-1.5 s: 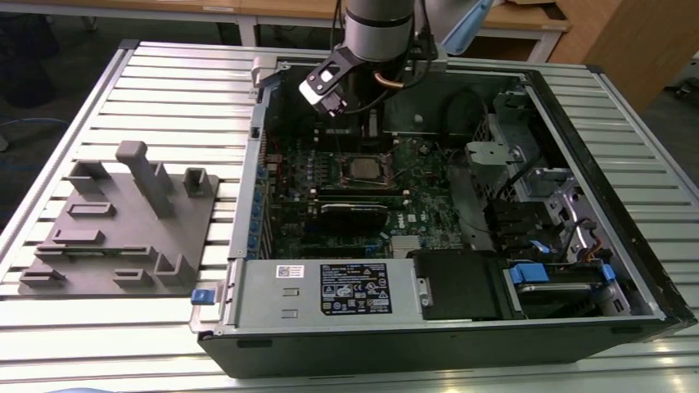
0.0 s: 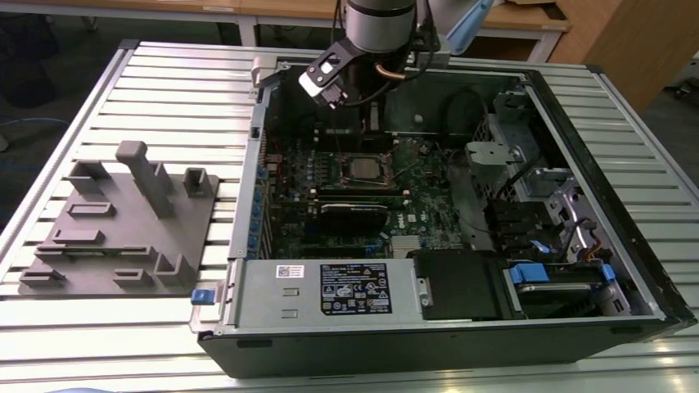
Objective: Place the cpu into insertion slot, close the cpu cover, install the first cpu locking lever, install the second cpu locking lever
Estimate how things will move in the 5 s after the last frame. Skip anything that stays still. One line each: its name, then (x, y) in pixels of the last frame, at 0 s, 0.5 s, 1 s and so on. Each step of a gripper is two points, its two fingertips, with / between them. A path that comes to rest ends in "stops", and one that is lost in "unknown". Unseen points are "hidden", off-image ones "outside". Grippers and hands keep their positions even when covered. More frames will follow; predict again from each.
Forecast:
gripper: (367, 148)/(367, 148) (367, 146)/(367, 146) (367, 145)/(367, 145) (367, 145)/(367, 145) (368, 142)/(368, 142) (370, 139)/(370, 139) (375, 139)/(375, 139) (381, 140)/(381, 140) (387, 140)/(387, 140) (393, 140)/(393, 140) (393, 140)/(393, 140)

